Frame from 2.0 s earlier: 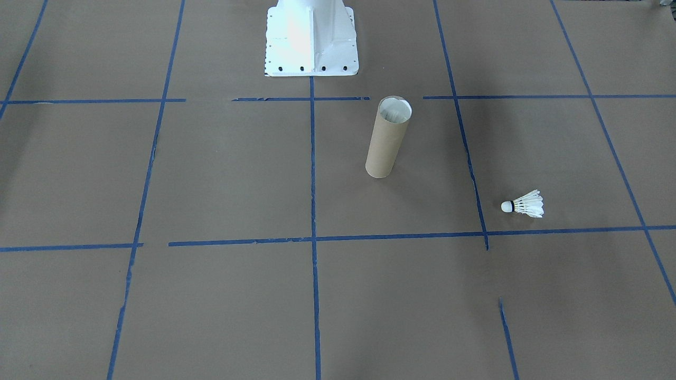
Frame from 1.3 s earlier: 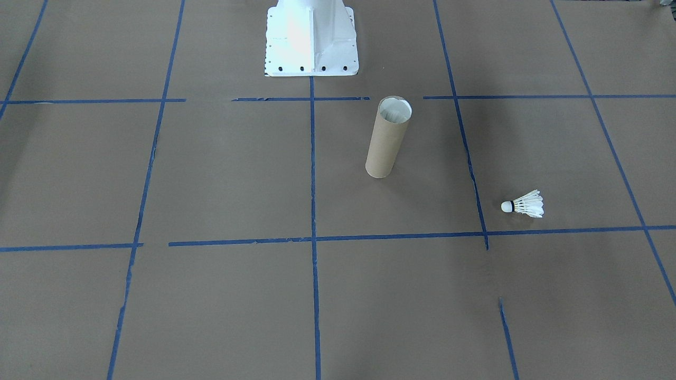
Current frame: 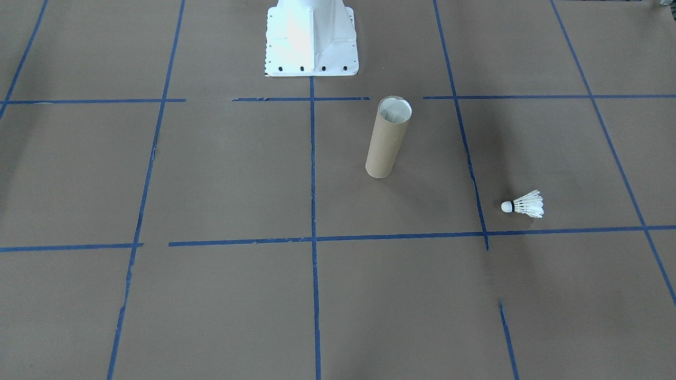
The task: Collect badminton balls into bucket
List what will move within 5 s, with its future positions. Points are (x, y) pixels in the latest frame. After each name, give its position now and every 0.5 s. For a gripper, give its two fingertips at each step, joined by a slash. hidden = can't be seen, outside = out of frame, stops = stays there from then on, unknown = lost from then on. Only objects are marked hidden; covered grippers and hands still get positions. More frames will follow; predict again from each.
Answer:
white badminton shuttlecock: (525, 205) (525, 205) (525, 205) (525, 205) (525, 205) (524, 204) (523, 203) (517, 198) (504, 185) (507, 154) (511, 122)
black two-finger gripper: outside outside (599, 180)/(627, 191) (574, 184)/(602, 196) (538, 189)/(565, 203) (524, 194)/(544, 204) (521, 197)/(532, 202) (514, 195)/(519, 197) (501, 183)/(506, 185) (499, 154)/(505, 155) (499, 125)/(505, 124)

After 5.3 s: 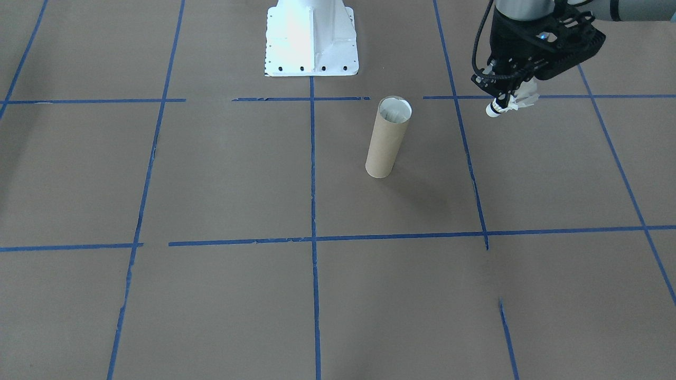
white badminton shuttlecock: (514, 100) (473, 94) (431, 88) (408, 87) (410, 93) (411, 99) (404, 104) (397, 109) stops
black two-finger gripper: (499, 105)/(505, 103) (458, 101)/(464, 99) (417, 97)/(424, 94) (394, 98)/(401, 93) (397, 104)/(404, 99) (400, 110)/(407, 104) (395, 116)/(409, 104) (390, 121)/(412, 104) (386, 120)/(426, 105) (389, 120)/(444, 108) (487, 133)/(546, 132)

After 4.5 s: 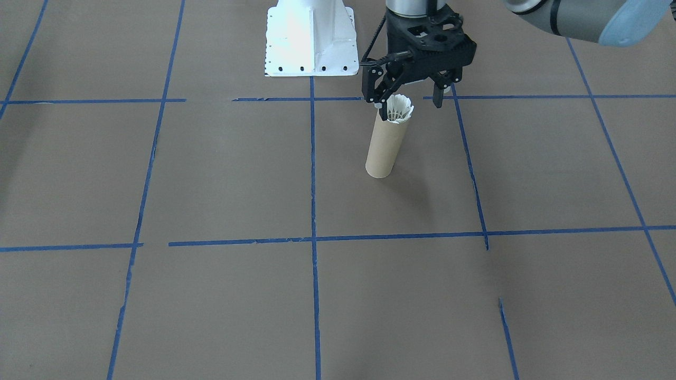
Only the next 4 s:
black two-finger gripper: (383, 119)/(438, 107) (481, 132)/(540, 130) (552, 141)/(615, 148) outside outside outside outside outside outside

